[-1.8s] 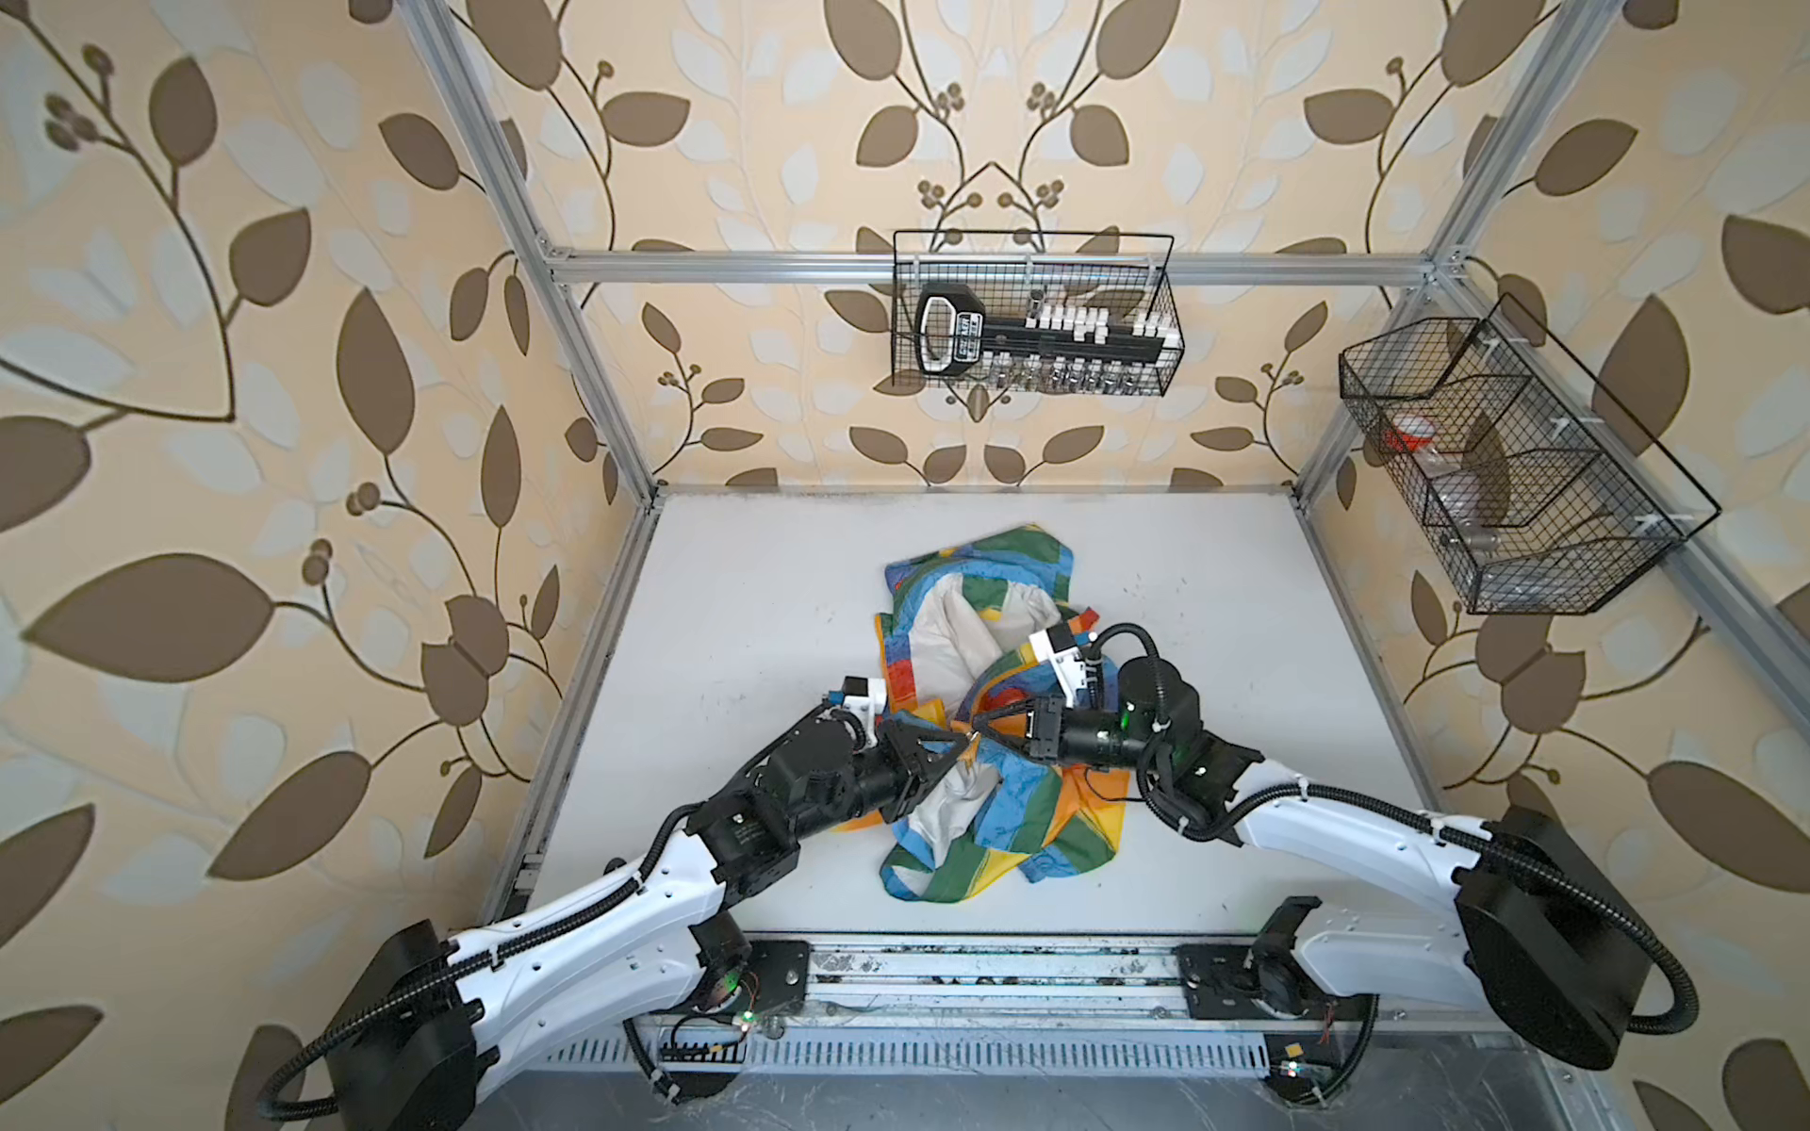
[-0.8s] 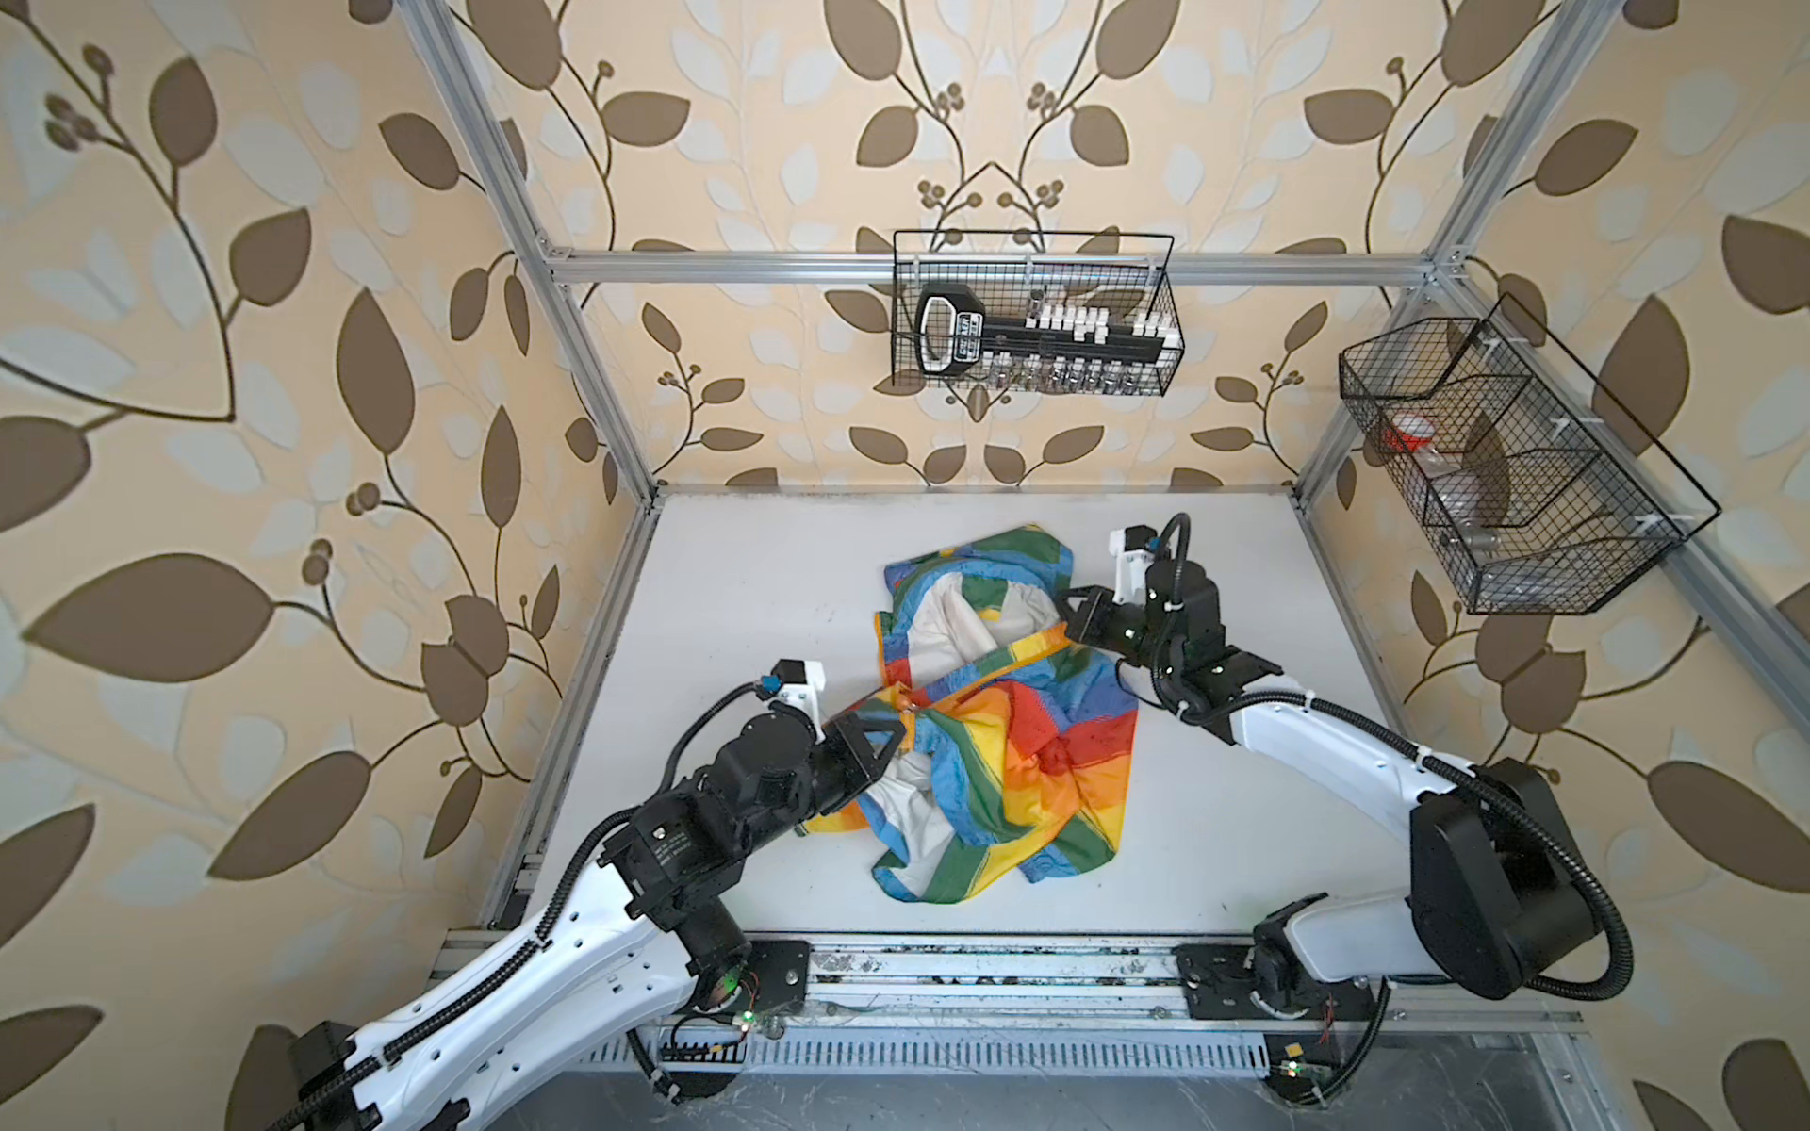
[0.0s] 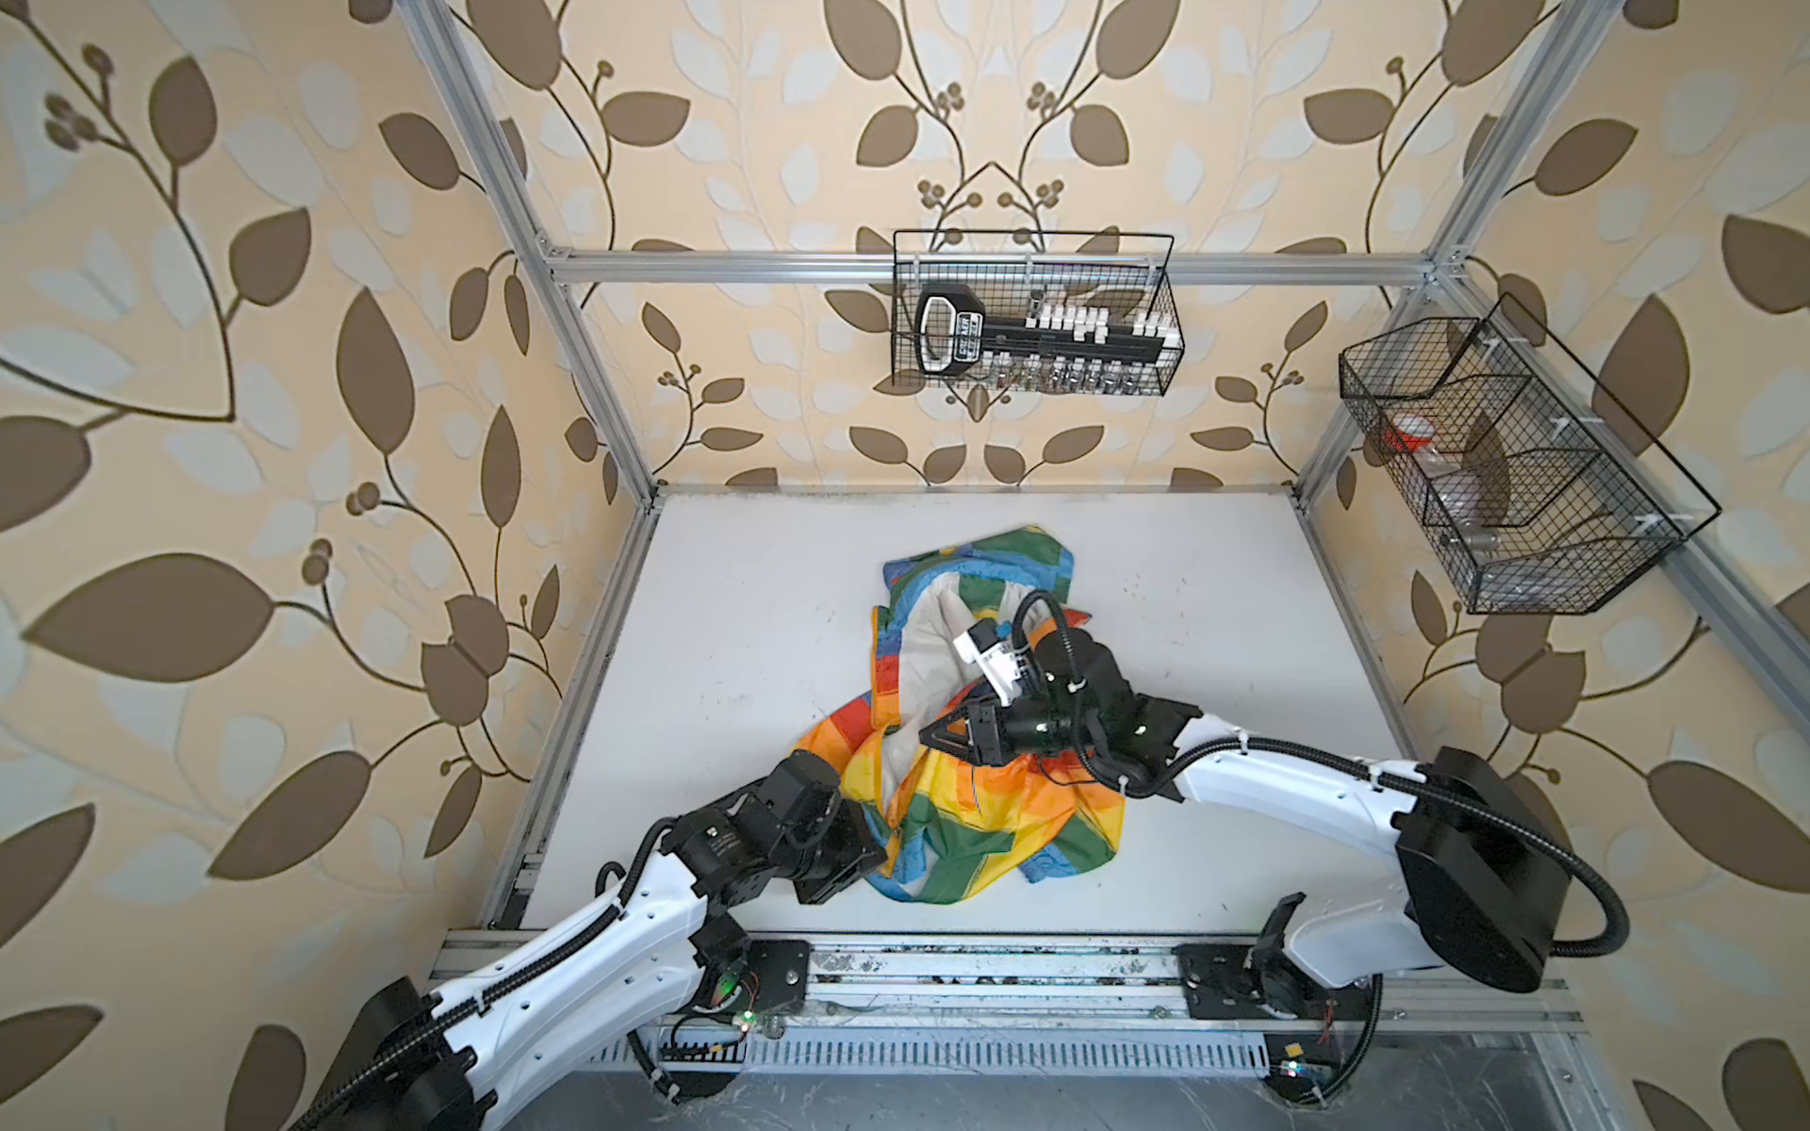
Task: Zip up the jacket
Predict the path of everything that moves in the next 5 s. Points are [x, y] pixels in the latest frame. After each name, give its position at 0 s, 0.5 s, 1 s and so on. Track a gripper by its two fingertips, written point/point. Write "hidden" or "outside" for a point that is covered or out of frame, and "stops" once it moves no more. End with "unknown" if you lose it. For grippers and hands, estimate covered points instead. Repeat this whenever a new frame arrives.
robot's left gripper: [883, 858]/[885, 856] [881, 858]/[882, 856] [881, 857]/[883, 855] [885, 852]/[887, 850] [886, 852]/[888, 851] [887, 854]/[889, 852] [887, 854]/[889, 852] [886, 813]/[888, 812] [863, 783]/[865, 782] [874, 782]/[875, 781] [878, 784]/[880, 783]
robot's right gripper: [923, 734]/[935, 729] [877, 802]/[893, 792] [893, 835]/[913, 824] [886, 816]/[896, 822] [893, 802]/[896, 809] [910, 804]/[913, 812] [910, 806]/[913, 812] [970, 696]/[983, 702] [1042, 549]/[1077, 561] [1013, 569]/[1051, 563] [989, 589]/[1007, 584]

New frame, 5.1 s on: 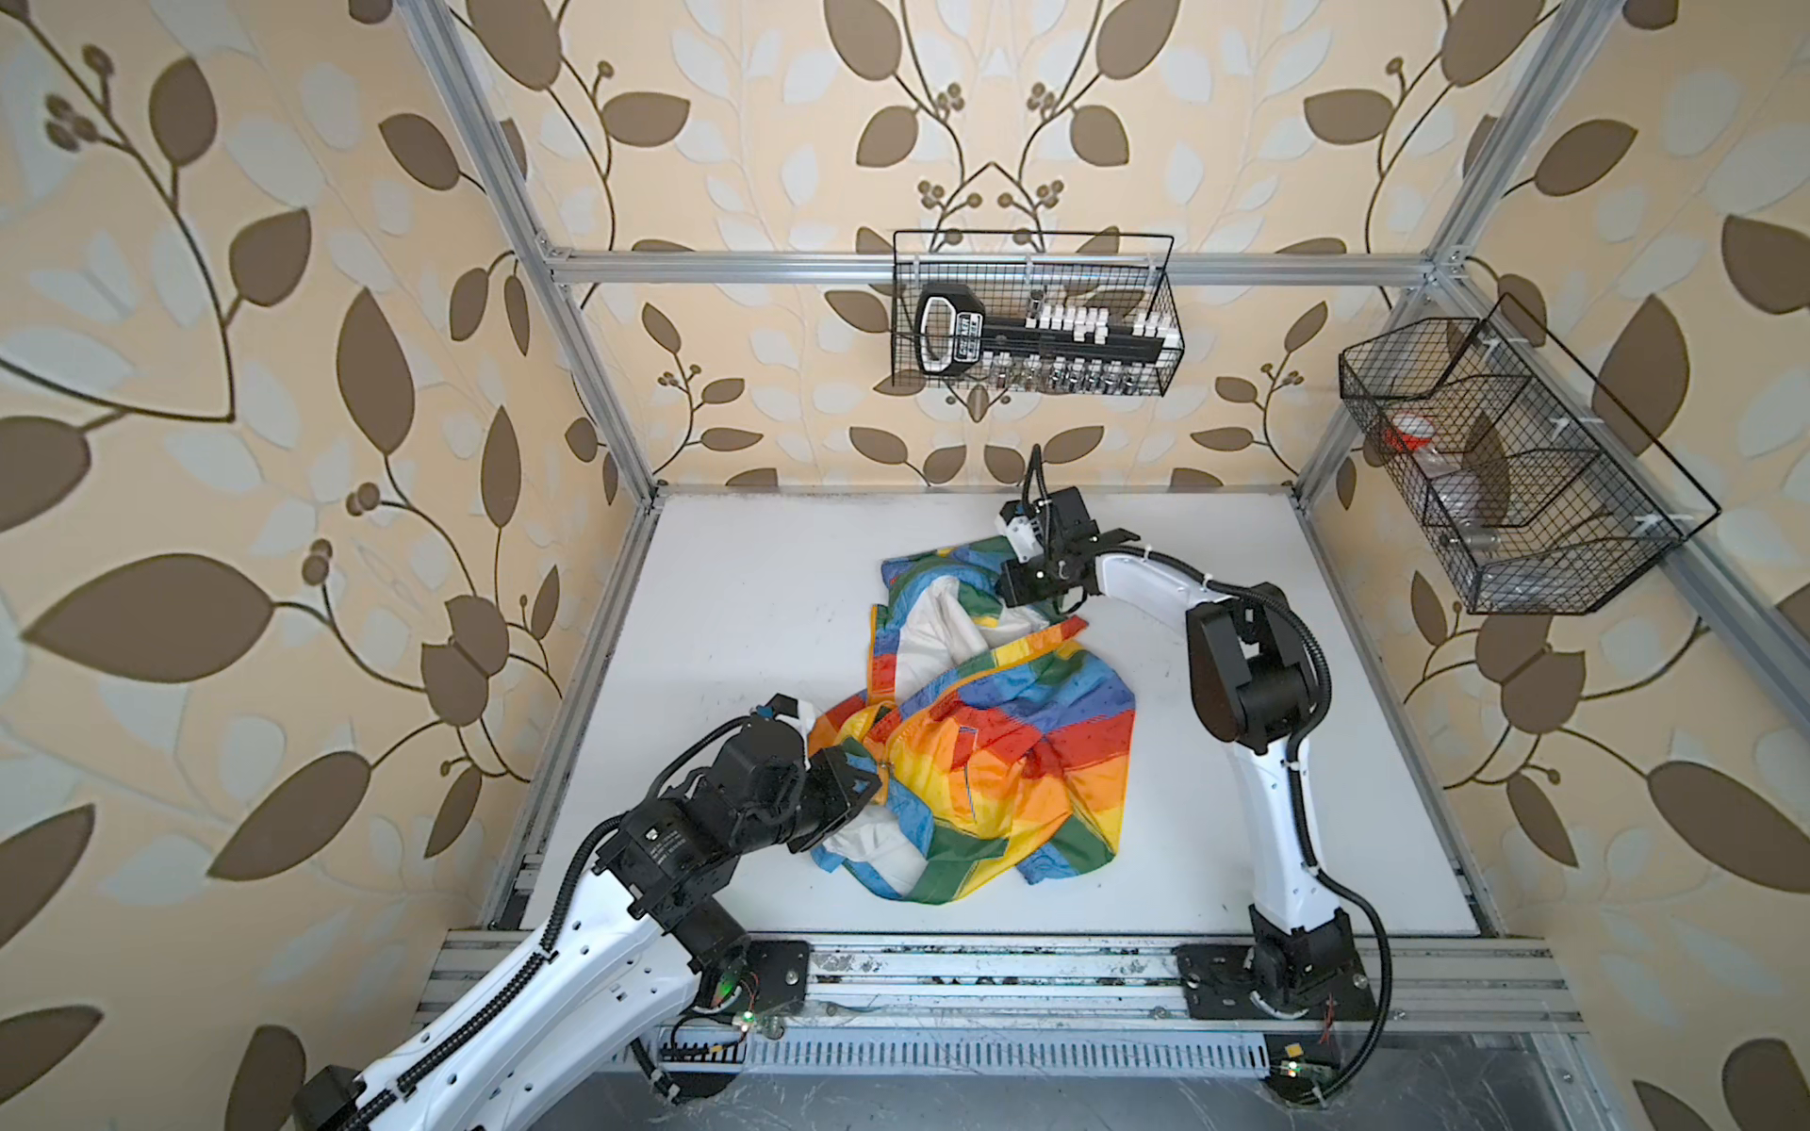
rainbow striped jacket: [978, 729] [1052, 656] [1057, 655] [1045, 672] [1039, 685] stops
robot's left gripper: [876, 784]/[878, 782] [855, 678]/[858, 677] [846, 659]/[848, 658] [863, 697]/[865, 696] [872, 753]/[873, 751] [872, 752]/[873, 750] [893, 769]/[894, 768] [897, 786]/[899, 784] [892, 803]/[893, 802] [883, 821]/[886, 817] [864, 811]/[875, 787]
robot's right gripper: [1000, 586]/[1001, 586] [1228, 506]/[1229, 506] [1252, 541]/[1253, 541] [1185, 578]/[1222, 595] [1166, 615]/[1186, 625] [1144, 630]/[1155, 637] [1177, 547]/[1178, 547] [1081, 541]/[1106, 553] [1044, 595]/[1066, 597] [896, 742]/[912, 737] [907, 770]/[921, 770]

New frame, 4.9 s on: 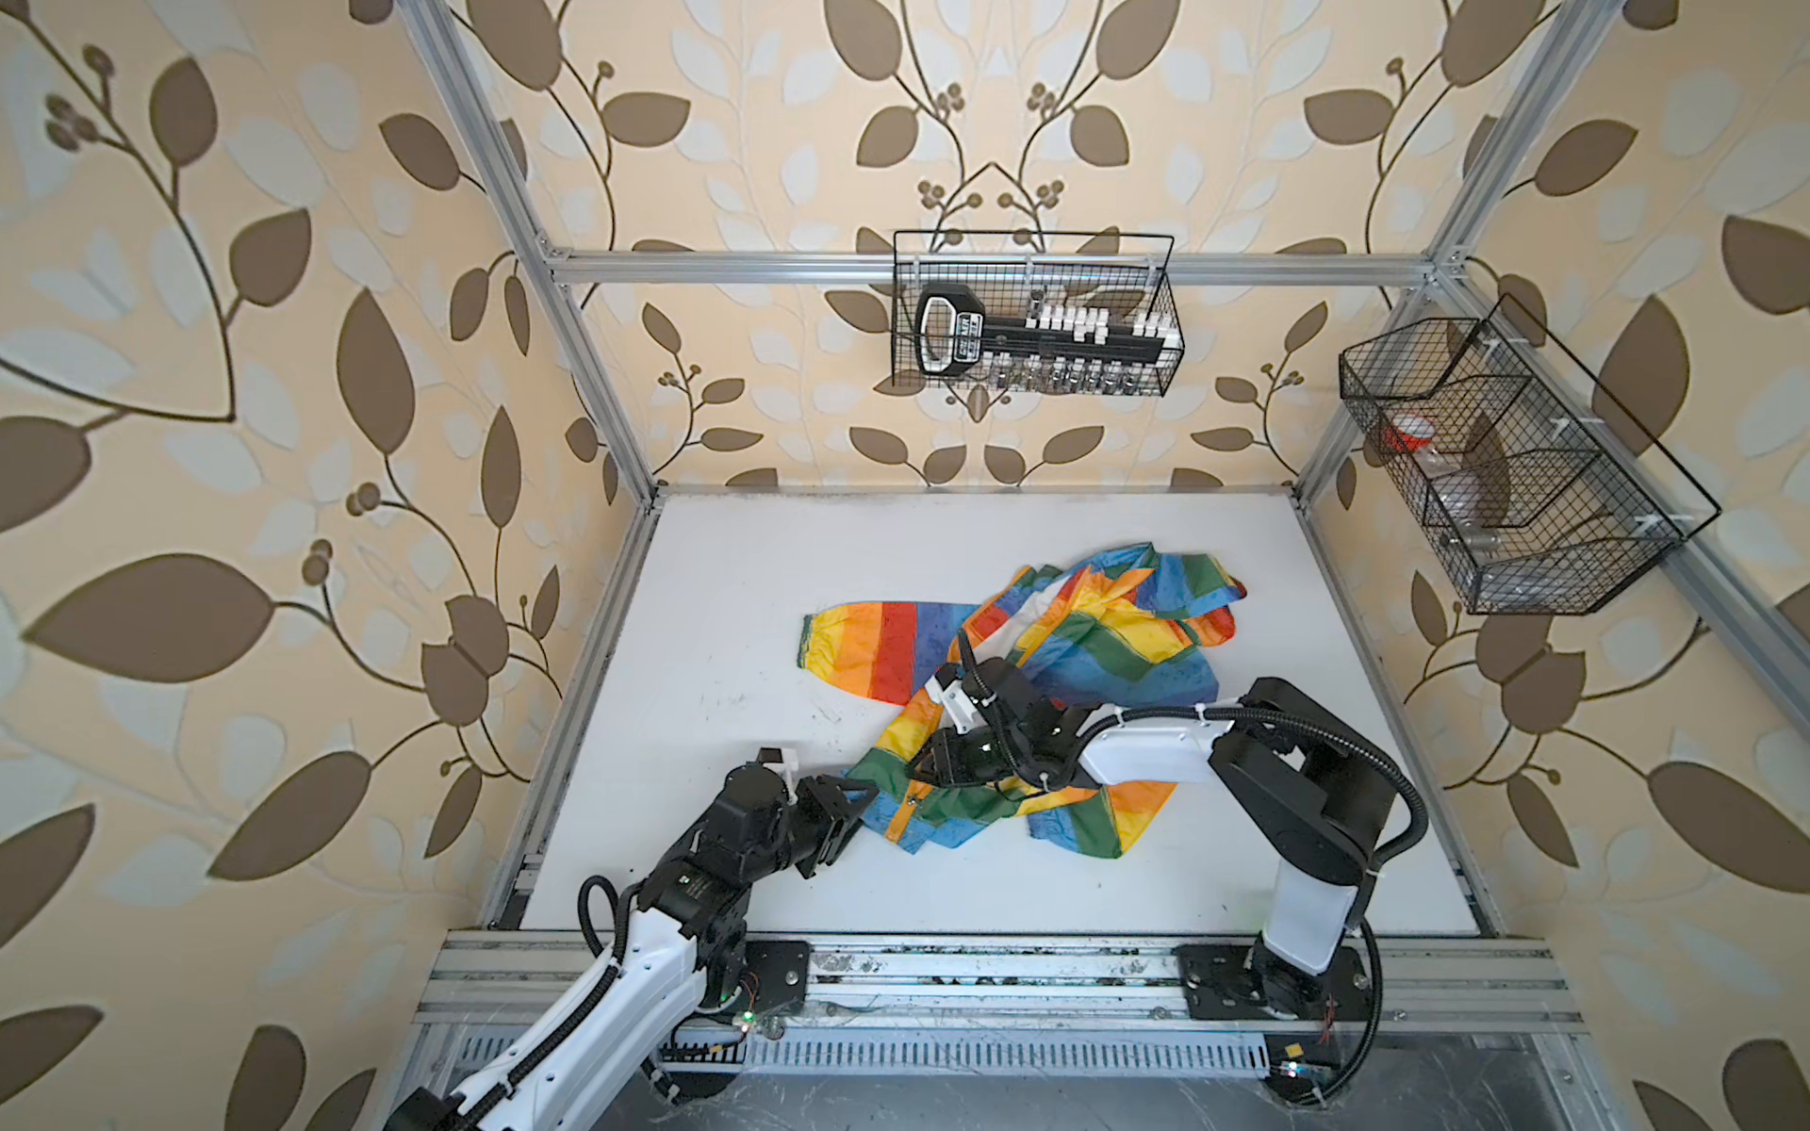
robot's left gripper: [864, 814]/[876, 791] [887, 824]/[902, 804] [916, 796]/[932, 781] [917, 779]/[919, 777] [925, 752]/[926, 751] [944, 742]/[946, 741] [943, 736]/[944, 735] [942, 735]/[943, 734] [938, 734]/[940, 733] [934, 742]/[936, 741] [922, 756]/[944, 744]
robot's right gripper: [908, 771]/[923, 770] [905, 762]/[917, 766] [906, 757]/[916, 762] [910, 740]/[919, 745] [956, 737]/[963, 743] [958, 738]/[962, 747] [957, 740]/[961, 748] [949, 745]/[951, 751] [950, 745]/[951, 748] [949, 749]/[949, 749] [941, 737]/[941, 737]

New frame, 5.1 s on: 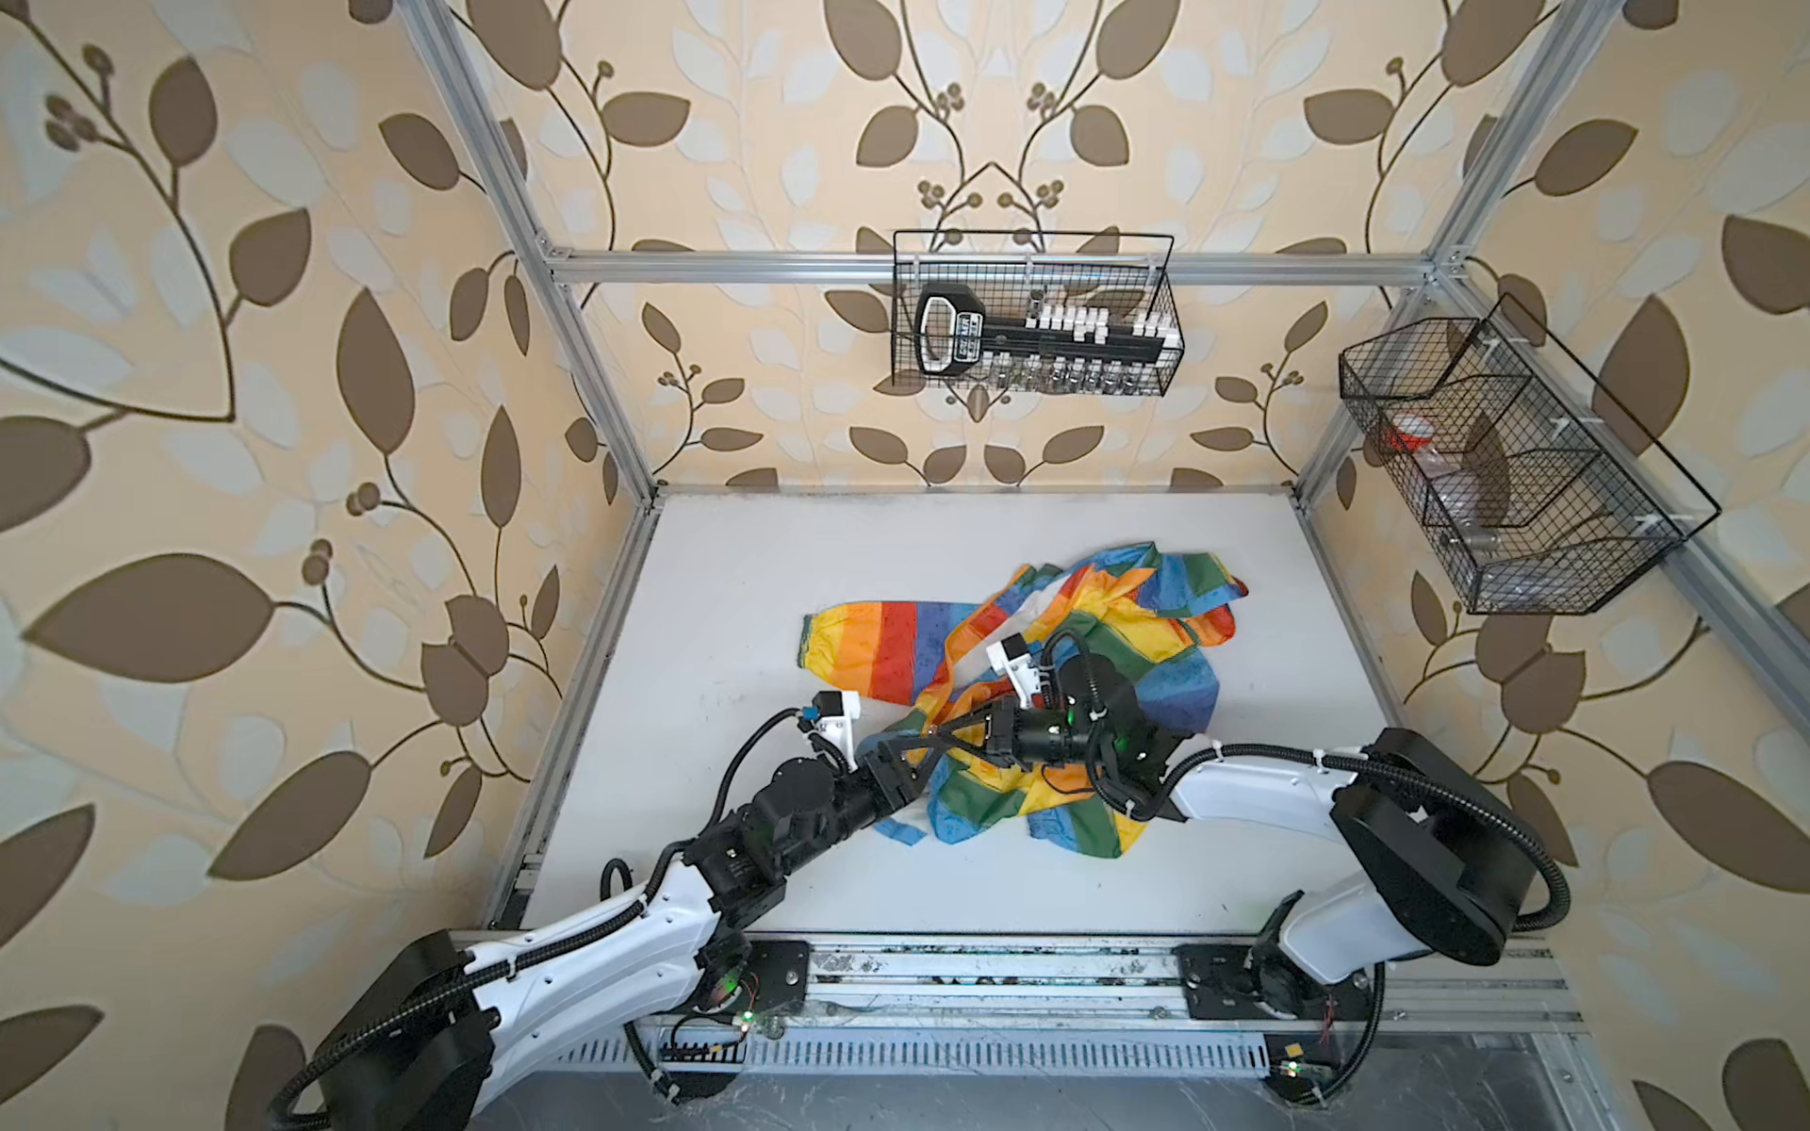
robot's left gripper: [923, 756]/[942, 744] [920, 755]/[937, 744] [926, 755]/[929, 753] [915, 767]/[917, 765] [910, 767]/[912, 765] [904, 762]/[906, 760] [897, 768]/[899, 767] [854, 744]/[909, 724] [766, 574]/[851, 568] [676, 689]/[745, 665] [700, 681]/[767, 666]
robot's right gripper: [940, 732]/[940, 732] [954, 738]/[954, 738] [952, 742]/[953, 742] [965, 706]/[965, 706] [1026, 645]/[1027, 645] [1089, 596]/[1090, 596] [1131, 566]/[1132, 566] [1118, 542]/[1162, 564] [1229, 553]/[1297, 578] [1208, 674]/[1283, 690] [1203, 652]/[1277, 666]

